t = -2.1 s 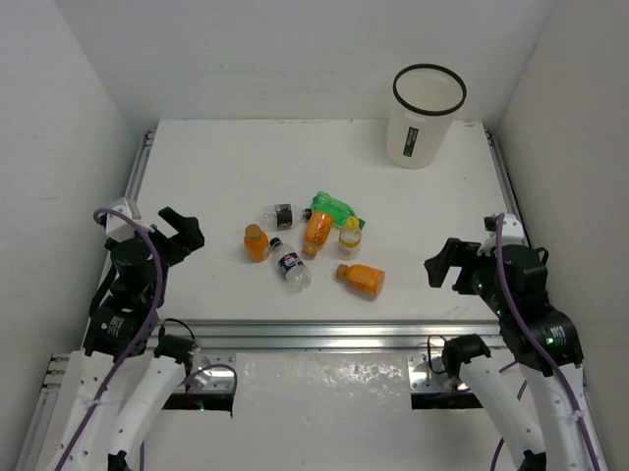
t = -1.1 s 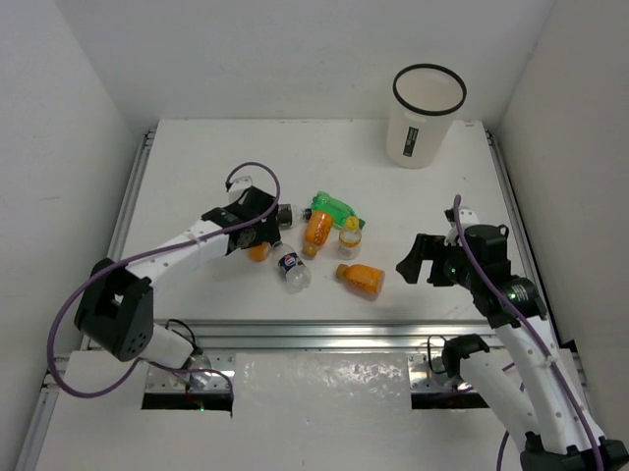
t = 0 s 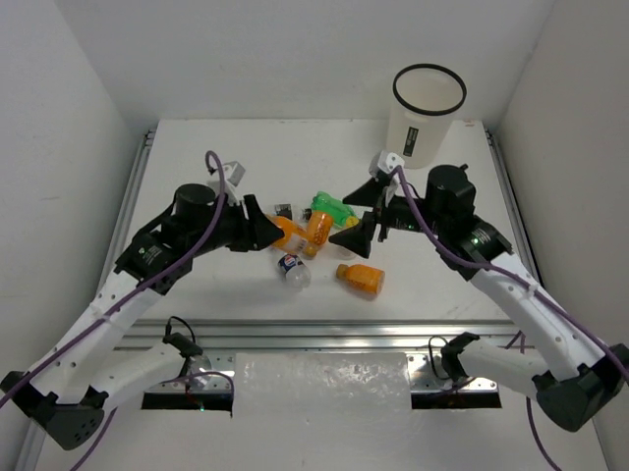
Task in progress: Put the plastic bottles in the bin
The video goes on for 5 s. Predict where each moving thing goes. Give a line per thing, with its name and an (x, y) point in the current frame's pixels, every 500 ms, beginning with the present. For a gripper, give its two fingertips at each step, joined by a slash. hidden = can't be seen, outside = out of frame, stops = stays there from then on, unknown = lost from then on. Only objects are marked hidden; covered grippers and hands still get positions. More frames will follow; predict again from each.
orange juice bottle: (286, 235) (304, 230) (358, 150) (425, 63) hidden hidden hidden hidden hidden hidden hidden
clear Pepsi bottle: (291, 265) (291, 265) (291, 265) (291, 265) (291, 265) (287, 266) (282, 255) (293, 234) (302, 235) (310, 245) (320, 235)
left gripper: (269, 216)/(285, 235) (289, 211)/(308, 236) (250, 174)/(283, 211) (246, 191)/(269, 230) (278, 213)/(286, 246) (294, 256)/(278, 274) (281, 252)/(283, 268) (278, 236)/(301, 248) (284, 235)/(309, 251) (293, 243)/(319, 258) (295, 241)/(326, 256)
right gripper: (330, 239)/(343, 201) (309, 253)/(321, 217) (348, 169)/(370, 146) (407, 78)/(442, 72) (401, 97)/(443, 96) (374, 166)/(400, 168) (333, 223)/(353, 214) (294, 251)/(309, 229) (294, 248)/(313, 224) (295, 242)/(311, 218) (301, 221)/(316, 205)

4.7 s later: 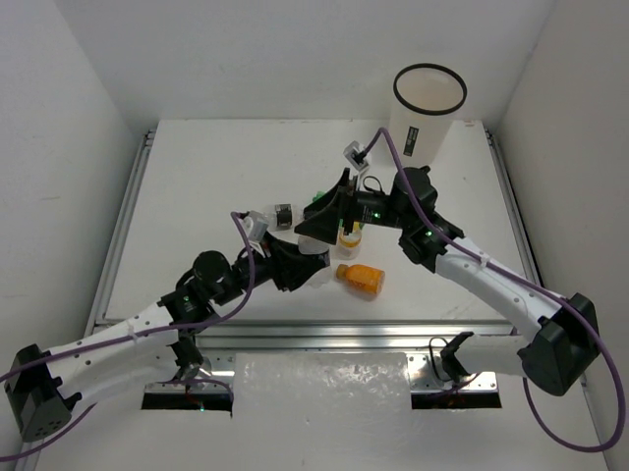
clear Pepsi bottle: (314, 250) (324, 224) (362, 163) hidden hidden hidden hidden hidden hidden hidden hidden
clear bottle with black label: (284, 216) (284, 216) (284, 216) (284, 216) (284, 216) (272, 216) (270, 214) (287, 215) (312, 212) (398, 97) hidden
left gripper: (300, 248)/(328, 261) (291, 236)/(325, 252) (273, 208)/(303, 228) (282, 186)/(296, 208) (293, 187)/(281, 213) (285, 205)/(265, 230) (269, 207)/(276, 221) (273, 209)/(299, 224) (285, 209)/(318, 235) (259, 195)/(292, 213) (297, 197)/(310, 228)
right gripper: (295, 231)/(306, 210) (306, 214)/(323, 201) (351, 144)/(375, 156) (384, 98)/(428, 102) (398, 83)/(438, 86) (374, 128)/(398, 131) (336, 163)/(362, 159) (312, 187)/(334, 178) (306, 206)/(321, 194) (392, 95)/(410, 85) (413, 83)/(433, 84)

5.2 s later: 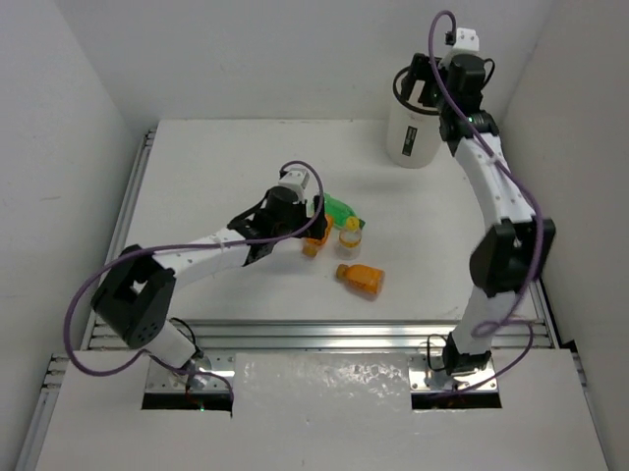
orange bottle with printed label: (317, 233) (313, 233) (286, 245) (289, 235) (298, 233) (415, 96) (419, 103) stops
orange juice bottle: (362, 278) (362, 278) (362, 278) (362, 278) (362, 278) (362, 278) (362, 278) (362, 278) (362, 279) (355, 282) (313, 258)
left gripper: (317, 198)/(323, 234) (305, 224)/(323, 238) (275, 241)/(295, 253) (274, 233)/(300, 242) (284, 224)/(311, 237) (256, 211)/(281, 235) (252, 220)/(272, 251) (231, 212)/(255, 240) (219, 219)/(246, 242) (211, 223)/(243, 241) (205, 225)/(239, 241)
right gripper: (404, 95)/(426, 102) (383, 152)/(409, 156) (353, 176)/(383, 180) (306, 210)/(318, 192) (296, 225)/(311, 204) (414, 103)/(418, 84) (412, 94)/(432, 94) (386, 165)/(408, 157) (358, 267)/(377, 250) (350, 295)/(363, 272) (311, 273)/(325, 249)

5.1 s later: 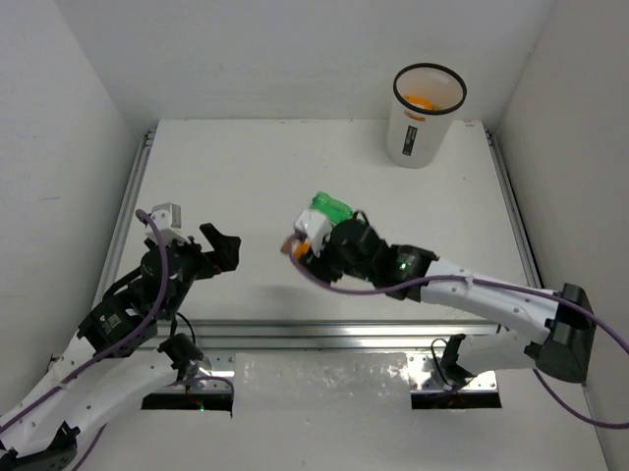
orange juice bottle: (309, 255) (423, 58) (426, 102) (429, 108) stops
clear bottle with yellow cap: hidden (350, 238) (350, 238) (350, 238) (349, 236) (348, 189) (437, 62) (434, 97) (429, 98) stops
green plastic bottle: (336, 211) (336, 211) (336, 211) (336, 211) (336, 211) (336, 211) (336, 211) (336, 211) (333, 214) (319, 227) (308, 249)
left gripper: (204, 225)/(239, 241) (210, 224)/(242, 241) (215, 221)/(246, 240) (213, 219)/(246, 237) (214, 220)/(247, 238) (216, 220)/(249, 238) (230, 208)/(259, 233) (285, 180)/(296, 216) (339, 198)/(327, 216) (312, 219)/(329, 228) (303, 233)/(322, 248)
right gripper: (307, 271)/(320, 246) (409, 66)/(435, 57) (388, 136)/(428, 130) (353, 233)/(373, 225) (341, 243)/(362, 235) (346, 194)/(361, 185) (437, 66)/(451, 52) (424, 96)/(450, 108) (393, 154)/(425, 165) (385, 209)/(420, 222) (349, 238)/(380, 237)

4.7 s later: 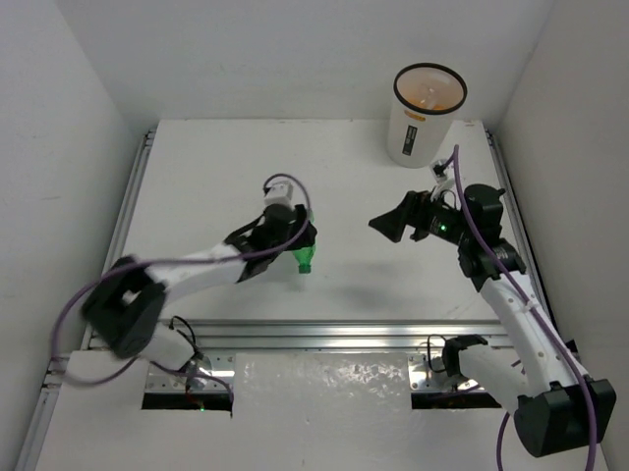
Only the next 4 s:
green plastic bottle: (303, 240) (312, 256) (319, 250) (400, 126) (422, 90) (417, 91) stops
left gripper: (296, 225)/(316, 235) (309, 239)/(327, 258) (314, 235)/(335, 260) (263, 215)/(291, 240) (249, 216)/(274, 243) (250, 218)/(273, 247) (253, 200)/(277, 230) (225, 198)/(252, 232) (192, 214)/(221, 250)
right gripper: (371, 225)/(412, 238) (333, 248)/(356, 236) (315, 242)/(334, 223) (393, 122)/(412, 121) (417, 79)/(438, 90) (425, 72)/(447, 87) (408, 125)/(433, 134) (394, 223)/(423, 226) (409, 267)/(437, 270)

